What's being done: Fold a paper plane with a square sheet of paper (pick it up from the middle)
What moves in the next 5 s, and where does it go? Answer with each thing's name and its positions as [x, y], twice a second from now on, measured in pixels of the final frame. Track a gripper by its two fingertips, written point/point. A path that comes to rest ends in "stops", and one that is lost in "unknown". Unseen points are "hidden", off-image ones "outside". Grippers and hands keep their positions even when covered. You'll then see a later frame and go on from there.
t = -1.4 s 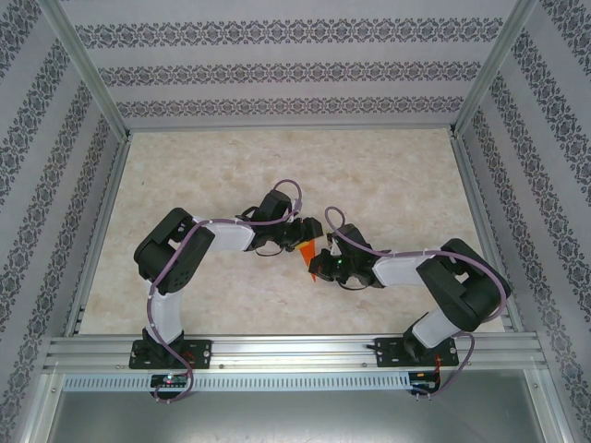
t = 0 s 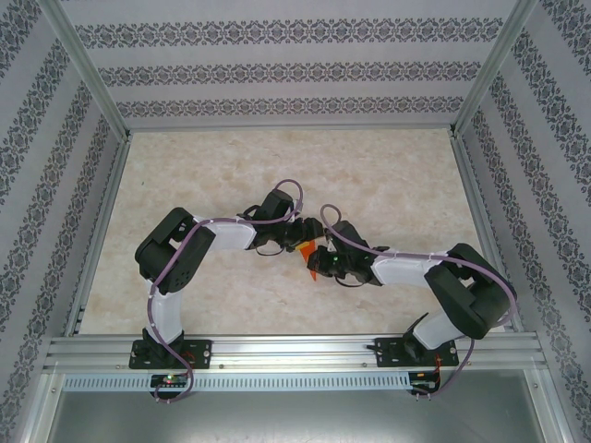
robot's left gripper: [308, 244]/[322, 235] [308, 244]/[322, 235] [308, 244]/[323, 236] [308, 244]/[323, 236] [308, 244]/[323, 236] [309, 244]/[323, 235] [311, 236]/[326, 229] [306, 237]/[307, 236] [303, 241]/[303, 241] [300, 241]/[301, 241] [296, 235]/[296, 235]
robot's right gripper: [307, 266]/[308, 266] [315, 276]/[315, 276] [310, 277]/[311, 278] [316, 283]/[317, 283] [304, 262]/[305, 262] stops

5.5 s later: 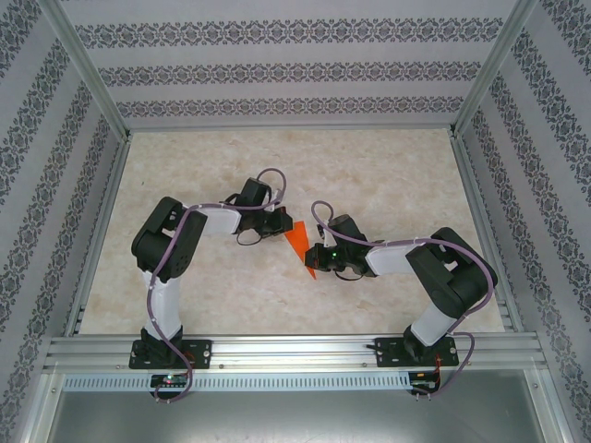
robot's left gripper: [292, 228]/[292, 228] [285, 215]/[285, 215] [277, 200]/[278, 200] [301, 249]/[301, 249] [301, 252]/[301, 252] [295, 243]/[295, 243] [280, 226]/[280, 226] [281, 210]/[282, 210] [297, 241]/[297, 241] stops

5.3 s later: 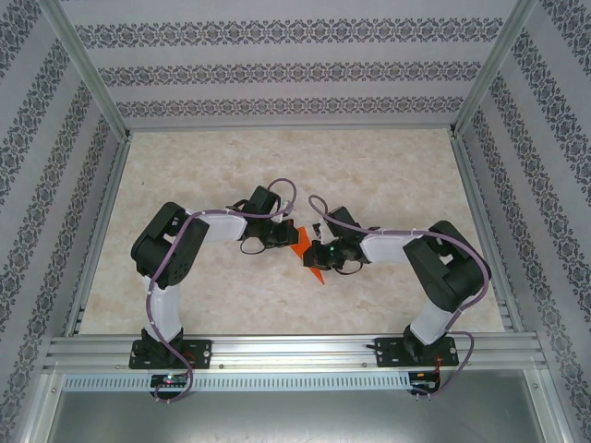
robot's left gripper: [297, 242]/[297, 242] [297, 242]/[297, 242] [297, 242]/[297, 242] [295, 241]/[297, 240] [285, 232]/[301, 230] [285, 242]/[305, 240] [283, 245]/[311, 242] [287, 245]/[306, 243] [277, 254]/[283, 253] [284, 252]/[285, 252] [284, 252]/[285, 252]
robot's right gripper: [303, 265]/[304, 265] [313, 277]/[314, 277] [320, 284]/[323, 285] [317, 254]/[323, 256] [321, 246]/[329, 249] [333, 248]/[342, 252] [331, 247]/[339, 252] [329, 248]/[338, 253] [314, 249]/[324, 252] [307, 256]/[317, 258] [300, 256]/[310, 258]

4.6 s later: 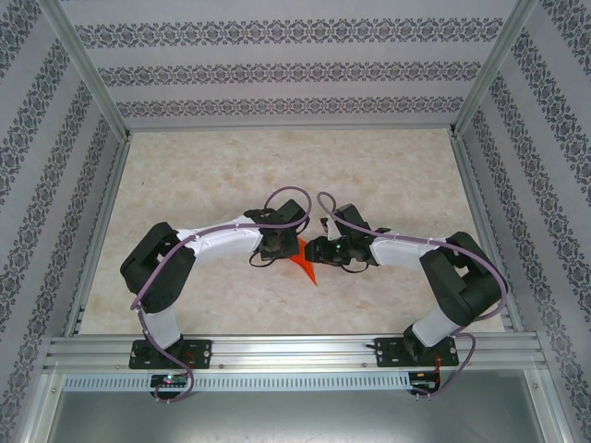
orange paper plane: [296, 252] [296, 252] [296, 252] [296, 252] [296, 252] [296, 252] [295, 253] [295, 253] [303, 246] [311, 239] [309, 238]
robot's left gripper: [284, 252]/[285, 252] [284, 252]/[285, 252] [284, 252]/[285, 252] [284, 253]/[285, 252] [284, 253]/[286, 253] [284, 253]/[285, 253] [283, 254]/[285, 254] [283, 254]/[285, 254] [277, 237]/[285, 236] [253, 243]/[261, 241] [251, 242]/[259, 239]
robot's right gripper: [305, 257]/[315, 259] [299, 257]/[309, 259] [300, 256]/[310, 257] [297, 261]/[308, 261] [296, 263]/[304, 263] [295, 263]/[303, 262] [295, 262]/[304, 262] [300, 264]/[304, 263] [310, 246]/[310, 246] [314, 247]/[317, 247] [313, 249]/[317, 249]

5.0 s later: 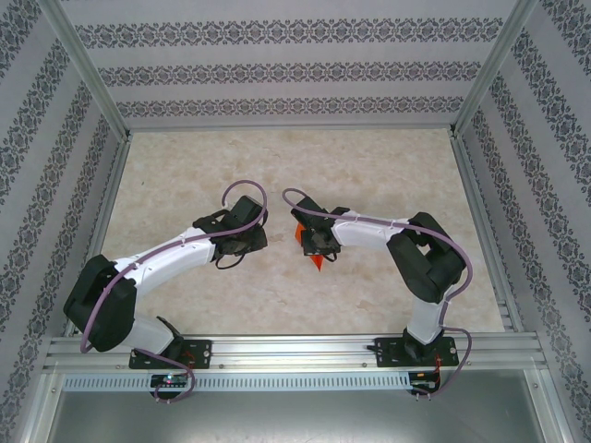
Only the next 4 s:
robot's left gripper: [251, 242]/[259, 239] [251, 242]/[259, 239] [251, 238]/[259, 236] [227, 222]/[244, 217] [162, 215]/[196, 203] [165, 209]/[199, 204] [167, 210]/[199, 209] [172, 206]/[204, 205] [180, 203]/[211, 205]
robot's right gripper: [313, 249]/[317, 249] [312, 248]/[317, 248] [307, 235]/[320, 235] [363, 184]/[398, 191] [394, 208]/[426, 213] [389, 194]/[421, 196] stops

